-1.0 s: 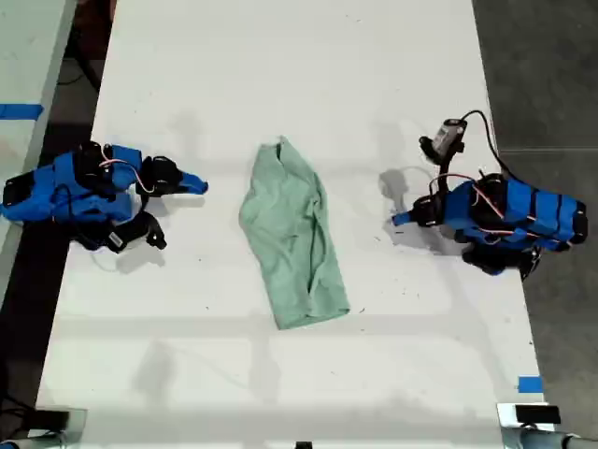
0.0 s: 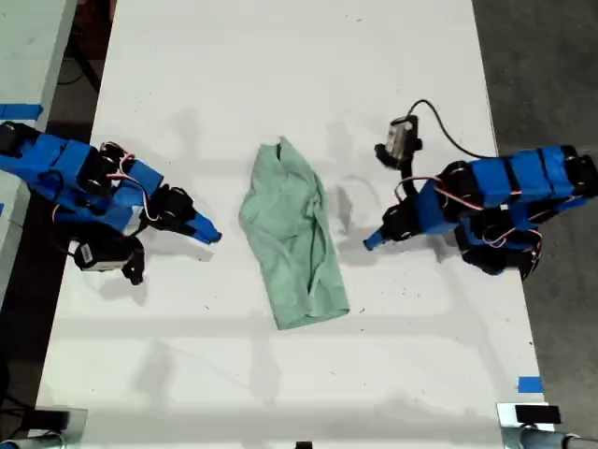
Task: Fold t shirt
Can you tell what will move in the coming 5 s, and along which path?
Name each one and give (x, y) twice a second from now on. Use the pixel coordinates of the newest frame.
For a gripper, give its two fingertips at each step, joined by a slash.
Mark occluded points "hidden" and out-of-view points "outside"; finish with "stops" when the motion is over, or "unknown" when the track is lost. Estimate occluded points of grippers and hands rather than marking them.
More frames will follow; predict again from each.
light green t-shirt: (293, 239) (293, 239) (293, 239) (293, 238) (286, 240) (273, 245) (264, 240) (263, 234) stops
robot's left gripper: (219, 243)/(221, 242) (266, 323)/(282, 322) (290, 329)/(292, 329) (281, 327)/(282, 327) (269, 342)/(270, 342) (240, 313)/(241, 313) (218, 237)/(219, 237) (221, 173)/(247, 169) (191, 173)/(192, 173) (213, 221)/(213, 220) (209, 205)/(213, 203)
robot's right gripper: (377, 239)/(367, 241) (348, 269)/(329, 276) (350, 275)/(332, 283) (341, 297)/(323, 306) (321, 317)/(320, 318) (300, 290)/(298, 291) (294, 224)/(293, 224) (306, 168)/(296, 172) (371, 200)/(363, 202) (395, 240)/(393, 241) (399, 239)/(396, 240)

